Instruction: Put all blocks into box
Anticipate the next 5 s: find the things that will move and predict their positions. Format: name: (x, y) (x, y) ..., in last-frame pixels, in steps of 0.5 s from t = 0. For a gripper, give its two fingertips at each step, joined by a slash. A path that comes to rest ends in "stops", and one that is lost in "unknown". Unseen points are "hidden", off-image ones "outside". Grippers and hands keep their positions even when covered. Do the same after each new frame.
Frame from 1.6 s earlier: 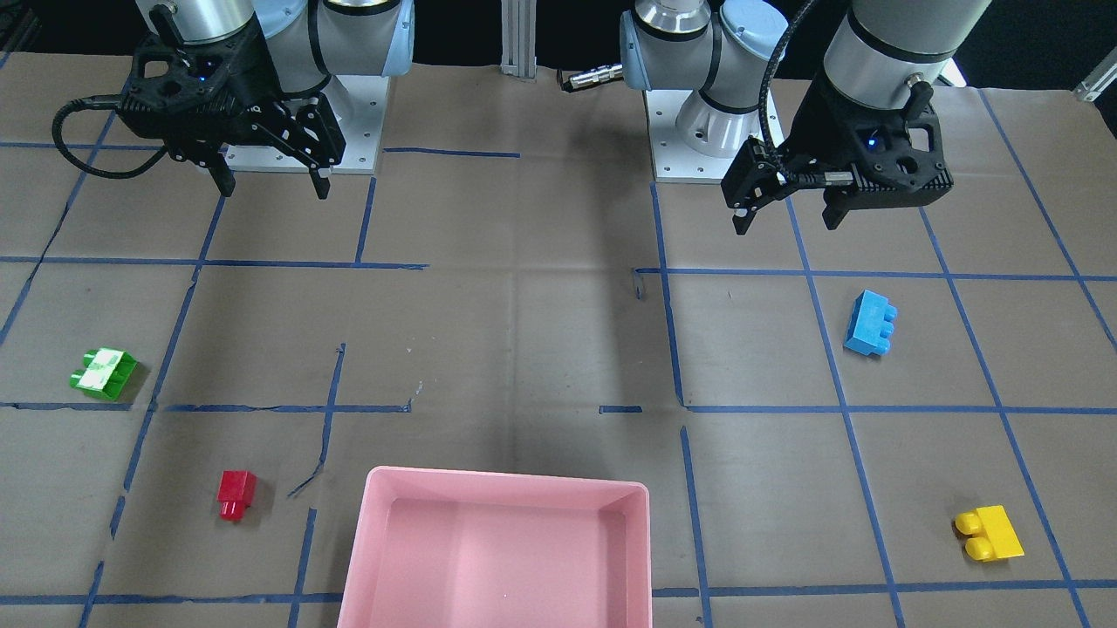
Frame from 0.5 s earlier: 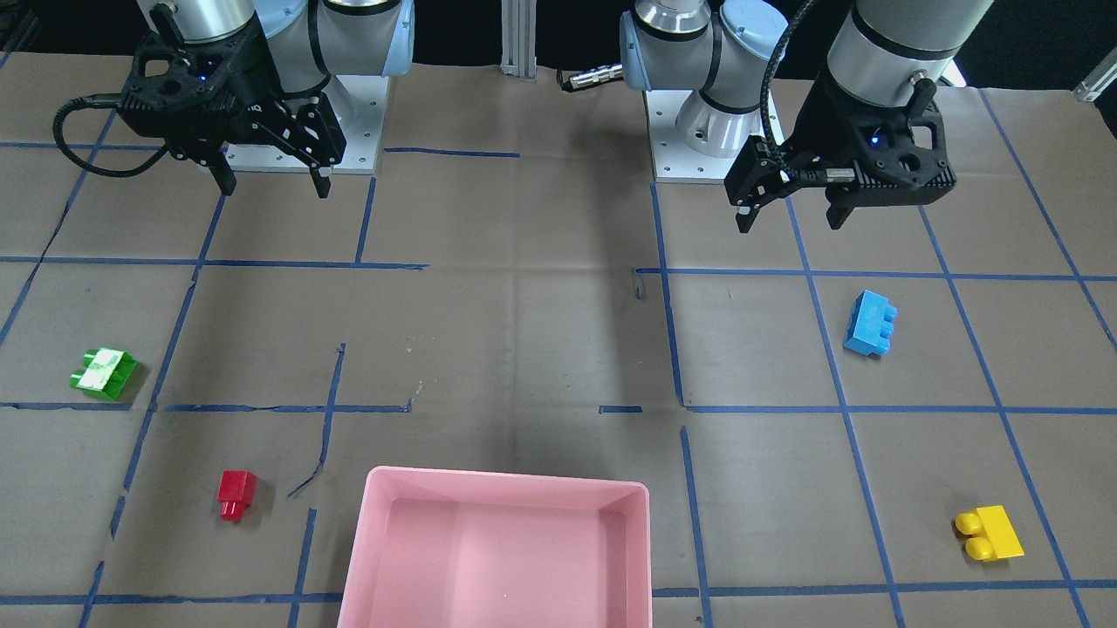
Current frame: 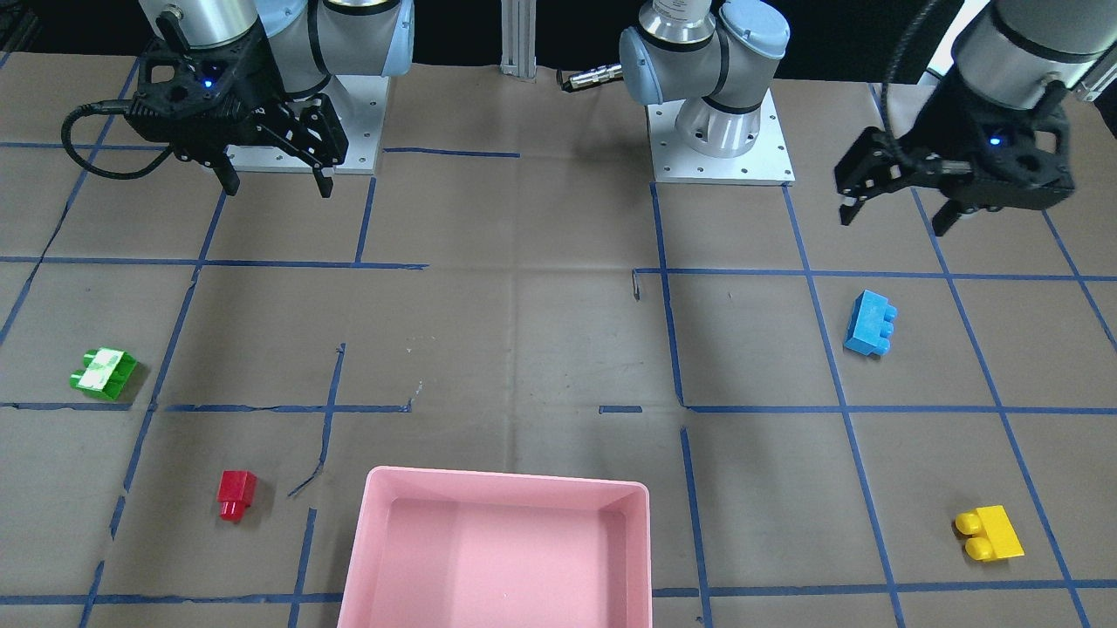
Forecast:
blue block: (871, 324) (871, 324) (871, 324) (871, 324) (871, 324) (871, 324) (871, 324) (871, 324) (871, 324) (874, 326) (911, 336)
robot's left gripper: (915, 232)/(831, 221) (1012, 228)/(936, 202) (1003, 237)/(935, 204) (958, 286)/(896, 257) (928, 321)/(871, 295) (900, 339)/(845, 315) (888, 344)/(836, 321) (888, 345)/(836, 322) (887, 349)/(838, 327) (883, 350)/(843, 332) (883, 349)/(848, 333)
robot's right gripper: (326, 196)/(241, 193) (326, 196)/(241, 194) (306, 198)/(218, 200) (194, 209)/(102, 218) (117, 238)/(29, 246) (95, 296)/(15, 300) (104, 336)/(32, 339) (104, 344)/(39, 343) (108, 359)/(44, 359) (121, 370)/(60, 370) (130, 374)/(69, 375)

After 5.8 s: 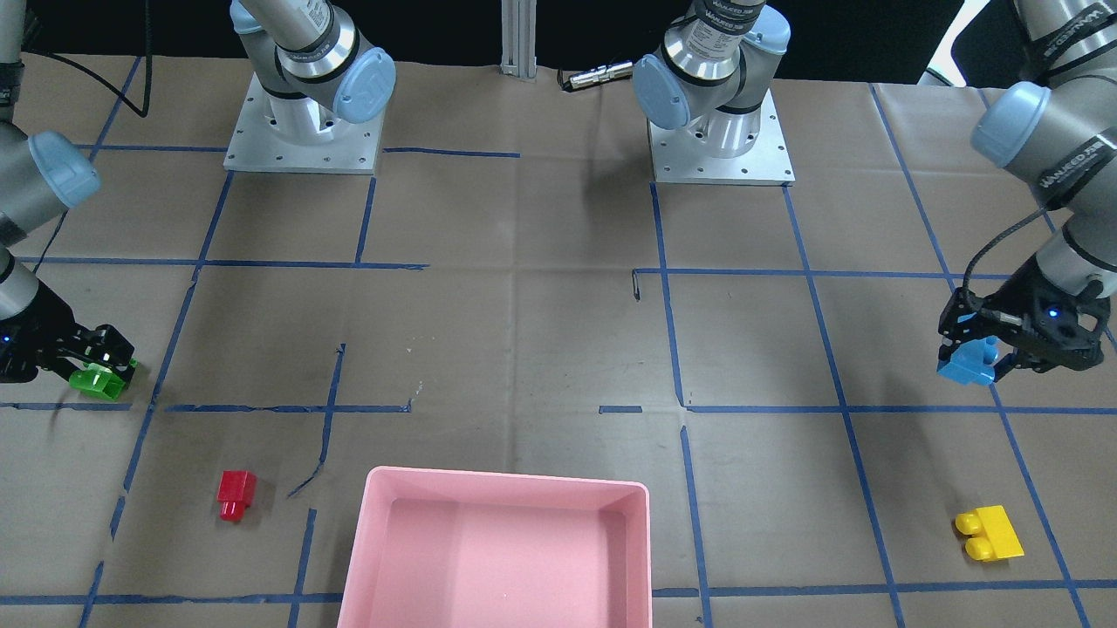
blue block: (970, 352) (939, 429) (781, 506) (650, 546) (591, 573) (597, 591) (600, 602) stops
green block: (105, 373) (100, 372) (76, 373) (46, 382) (68, 394) (140, 406) (255, 428) (426, 464) (494, 522) (525, 551) (525, 551)
robot's left gripper: (979, 380)/(934, 361) (966, 450)/(915, 439) (822, 529)/(769, 532) (650, 557)/(597, 569) (607, 597)/(554, 610) (620, 591)/(541, 608) (721, 554)/(635, 568) (862, 551)/(773, 548) (1039, 534)/(954, 529) outside/(1066, 494) (1067, 500)/(1013, 518)
robot's right gripper: (131, 375)/(75, 376) (123, 377)/(82, 377) (101, 379)/(58, 379) (69, 382)/(21, 384) (89, 394)/(32, 405) (188, 410)/(134, 426) (338, 425)/(286, 445) (487, 466)/(436, 484) (525, 501)/(468, 522) (520, 499)/(440, 528) (394, 495)/(303, 518)

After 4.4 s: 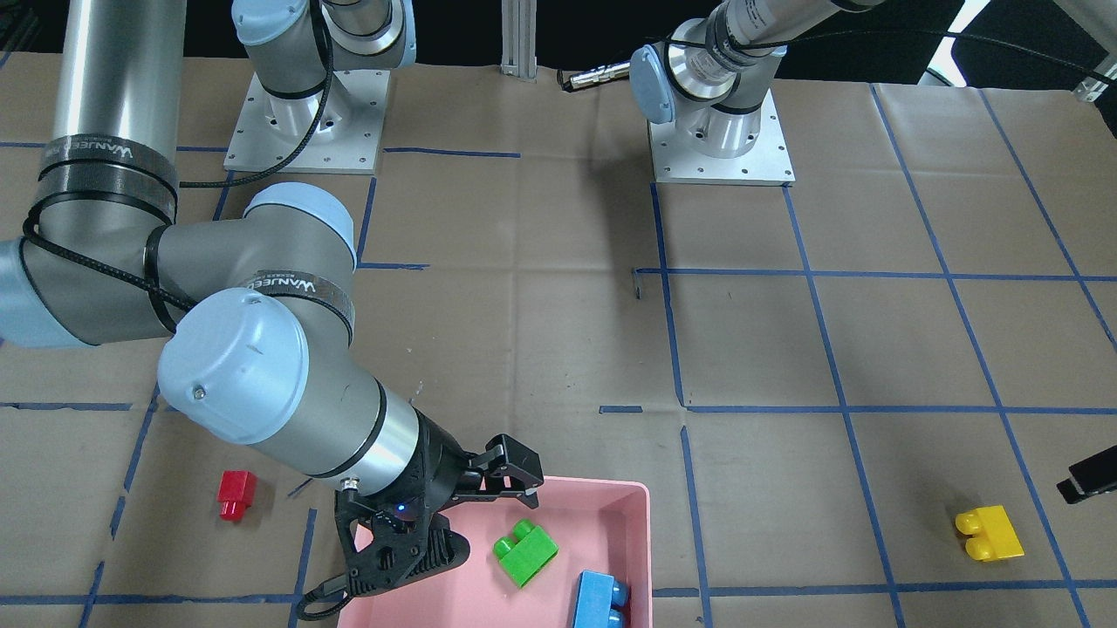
yellow block: (990, 532) (990, 532) (990, 532) (990, 532) (990, 532) (993, 531) (996, 529) (998, 524) (998, 513) (807, 509) (669, 540)
red block: (236, 494) (236, 494) (236, 494) (236, 494) (236, 494) (236, 494) (236, 494) (231, 495) (218, 499) (186, 480) (196, 481)
robot's left gripper: outside/(1052, 500) (1091, 489)/(1036, 506) (1015, 519)/(961, 536) (994, 522)/(940, 537) (1005, 529)/(949, 542) (1000, 538)/(957, 546) (1000, 537)/(962, 543) (1039, 523)/(997, 529) (979, 519)/(932, 529) (754, 507)/(704, 524) (604, 509)/(553, 523)
robot's right gripper: (529, 498)/(450, 527) (442, 501)/(354, 528) (298, 453)/(208, 464) (230, 445)/(146, 445) (256, 453)/(183, 447) (273, 471)/(205, 465) (271, 486)/(205, 481) (262, 485)/(220, 482) (236, 491)/(209, 489) (204, 468)/(174, 466) (204, 452)/(173, 452)

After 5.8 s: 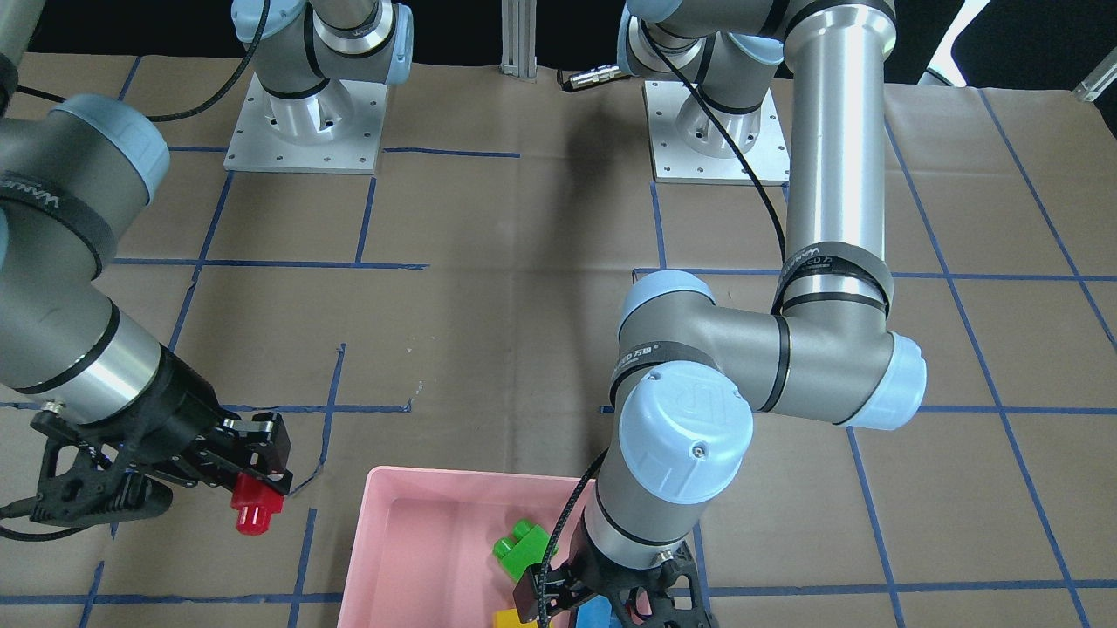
yellow block: (520, 623) (504, 623) stops
red block: (257, 501) (364, 511) (430, 540) (458, 575) (447, 578) (436, 581) stops
robot's left gripper: (610, 588)/(533, 608) (738, 545)/(652, 560) (884, 428)/(799, 434) (839, 296)/(758, 298) (803, 239)/(718, 233) (819, 237)/(731, 230) stops
robot's right gripper: (282, 482)/(251, 486) (381, 491)/(351, 493) (477, 520)/(447, 521) (502, 517)/(439, 519) (491, 433)/(411, 444) (422, 327)/(337, 343) (374, 257)/(285, 264) (370, 213)/(284, 218) (377, 206)/(292, 211) stops

